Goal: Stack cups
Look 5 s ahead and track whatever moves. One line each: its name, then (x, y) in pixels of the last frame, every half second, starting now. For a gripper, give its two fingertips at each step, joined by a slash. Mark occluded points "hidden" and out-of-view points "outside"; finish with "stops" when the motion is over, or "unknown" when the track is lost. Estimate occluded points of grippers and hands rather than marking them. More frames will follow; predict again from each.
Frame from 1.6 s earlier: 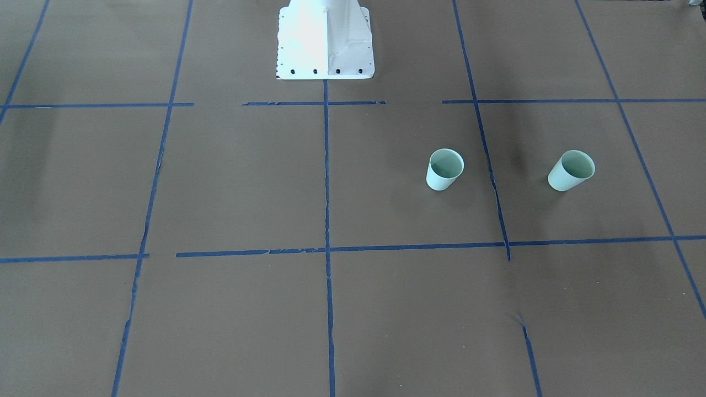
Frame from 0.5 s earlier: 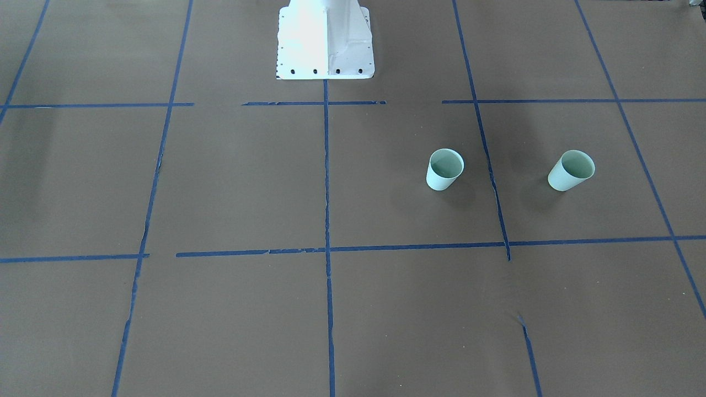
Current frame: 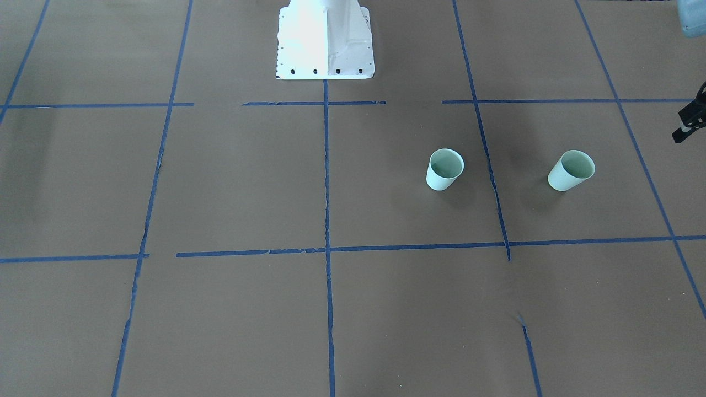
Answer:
mint green cup: (570, 171) (570, 171) (570, 171) (570, 171) (570, 171) (571, 168) (571, 160) (575, 146) (572, 134) (538, 136) (489, 144)
robot's left gripper: outside/(678, 139) (685, 152)/(642, 147) (640, 154)/(604, 151) (623, 162)/(588, 160) (603, 166)/(568, 164) (591, 170)/(574, 169) (583, 164)/(582, 164) (623, 144)/(622, 143) (622, 127)/(620, 127) (515, 132)/(513, 132) (486, 144)/(485, 144)

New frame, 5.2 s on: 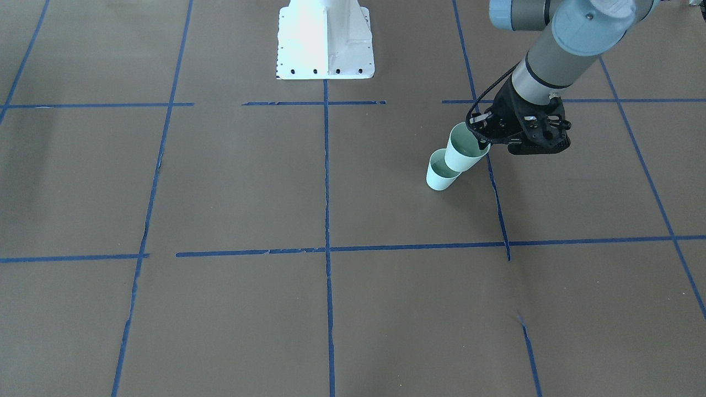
mint green cup: (467, 148) (462, 149) (458, 151) (454, 156) (449, 161) stops
robot's left gripper: (482, 146)/(481, 146) (479, 149)/(478, 149) (470, 150)/(469, 150) (466, 152)/(465, 152) (467, 157)/(465, 157) (486, 151)/(450, 150) (556, 140)/(510, 135) (700, 158)/(646, 152) outside outside outside

